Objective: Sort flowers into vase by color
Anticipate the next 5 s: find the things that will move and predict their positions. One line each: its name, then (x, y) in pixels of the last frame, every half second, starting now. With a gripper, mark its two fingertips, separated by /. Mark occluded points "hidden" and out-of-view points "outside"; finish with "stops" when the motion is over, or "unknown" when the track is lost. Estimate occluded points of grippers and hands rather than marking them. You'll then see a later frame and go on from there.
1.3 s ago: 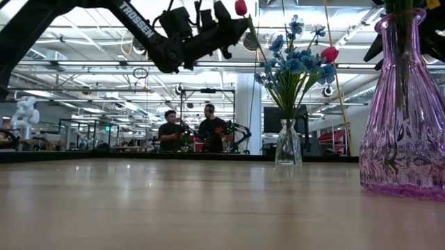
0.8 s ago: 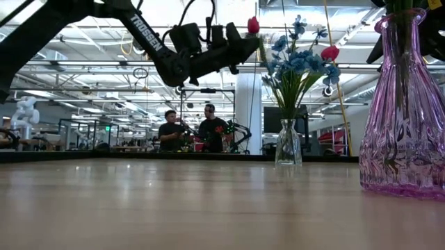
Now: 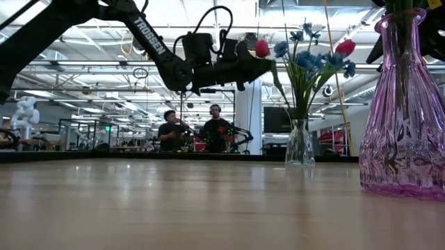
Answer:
robot's left gripper: (275, 64)/(276, 62) (266, 73)/(267, 67) (233, 93)/(234, 86) (210, 91)/(212, 82) (209, 71)/(211, 58) (211, 62)/(212, 48) (208, 32)/(204, 18) (145, 48)/(136, 34) (120, 24)/(106, 9) (109, 69)/(97, 56) (109, 70)/(97, 58)
robot's right gripper: (369, 64)/(378, 71) (369, 64)/(377, 71) (376, 69)/(385, 76) (385, 82)/(385, 82) (349, 80)/(349, 80) (347, 85)/(347, 85) (347, 73)/(347, 73) stops

